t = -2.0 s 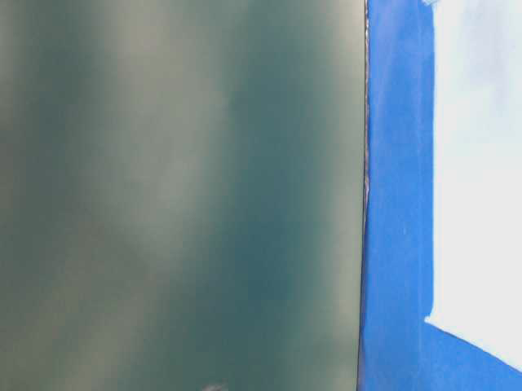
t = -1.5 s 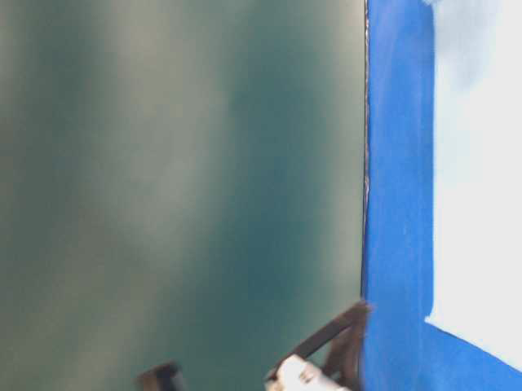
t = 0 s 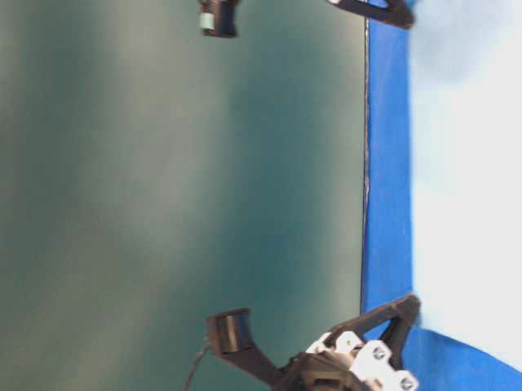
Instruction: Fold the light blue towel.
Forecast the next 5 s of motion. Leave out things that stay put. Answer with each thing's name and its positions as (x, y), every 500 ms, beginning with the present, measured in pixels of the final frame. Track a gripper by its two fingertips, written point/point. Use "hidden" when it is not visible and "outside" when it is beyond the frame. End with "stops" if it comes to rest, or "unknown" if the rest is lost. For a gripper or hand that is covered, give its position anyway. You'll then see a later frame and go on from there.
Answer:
light blue towel: (470, 173) (474, 173) (489, 180) (510, 191) (515, 191) (516, 191) (516, 191) (516, 187) (515, 174) (510, 172) (448, 192)
left gripper: (414, 297)/(418, 302) (432, 314)/(437, 320) (483, 351)/(486, 357) outside outside outside outside (484, 332)/(519, 355) (513, 318)/(520, 339) (507, 338)/(514, 345) (393, 342)/(397, 349)
right gripper: (409, 24)/(412, 20) (413, 11)/(417, 8) outside outside outside outside outside outside outside outside outside

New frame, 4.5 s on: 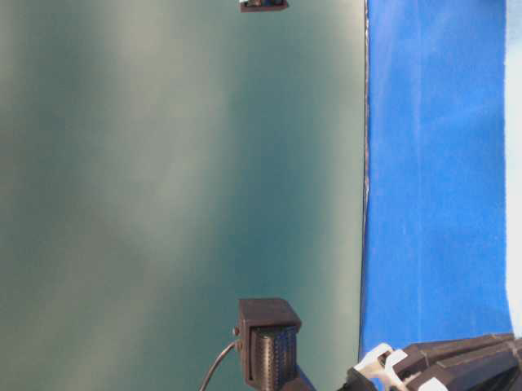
light blue towel: (514, 171) (453, 191) (367, 195) (387, 187) (407, 82) (396, 42) (400, 5) hidden (471, 81) (471, 89) (470, 107)
left gripper: (514, 337)/(520, 345) (402, 342)/(406, 349) (265, 341)/(269, 349) (276, 293)/(283, 302) (309, 89)/(318, 98) (318, 5)/(328, 14) outside outside (520, 108)/(520, 117) (520, 115)/(520, 124) (487, 192)/(505, 209)
right gripper: outside outside outside outside (266, 100)/(269, 97) (269, 117)/(272, 114) outside outside (359, 153)/(362, 149) (356, 169)/(359, 164) (344, 155)/(348, 150)

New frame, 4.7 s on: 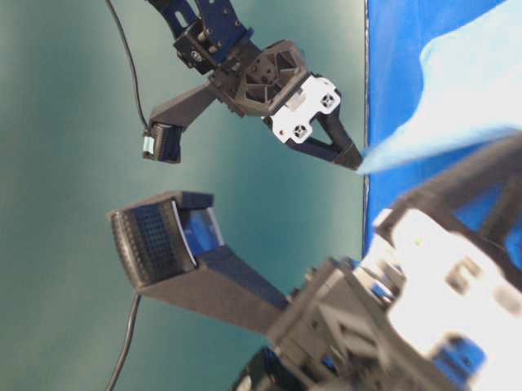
light blue towel: (471, 94) (469, 117) (472, 124) (474, 122) (474, 122) (474, 122) (474, 122) (473, 123) (463, 125) (443, 127) (433, 122)
left gripper: (520, 136)/(520, 145) (460, 235)/(492, 260) (344, 296)/(361, 337) (267, 315)/(269, 353) (296, 289)/(299, 314) (362, 242)/(366, 256) (426, 195)/(432, 200) (429, 187)/(433, 191) (396, 192)/(401, 196) (348, 194)/(352, 198) (339, 192)/(344, 196)
right gripper: (358, 169)/(361, 165) (333, 144)/(337, 139) (286, 71)/(291, 66) outside outside outside (436, 81)/(441, 77) (431, 88)/(436, 84) (407, 86)/(412, 82) (366, 86)/(370, 82) (348, 71)/(352, 66)

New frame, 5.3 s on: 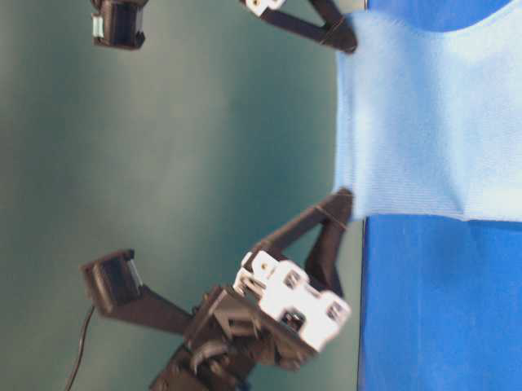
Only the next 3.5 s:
light blue towel: (432, 118) (483, 110) (490, 115) stops
left gripper: (344, 191)/(350, 195) (468, 203)/(474, 210) (512, 205)/(513, 216) (472, 213)/(492, 227) (410, 223)/(454, 239) outside outside outside
right gripper: (350, 52)/(355, 47) (453, 18)/(459, 13) (507, 14)/(510, 10) outside outside outside outside outside

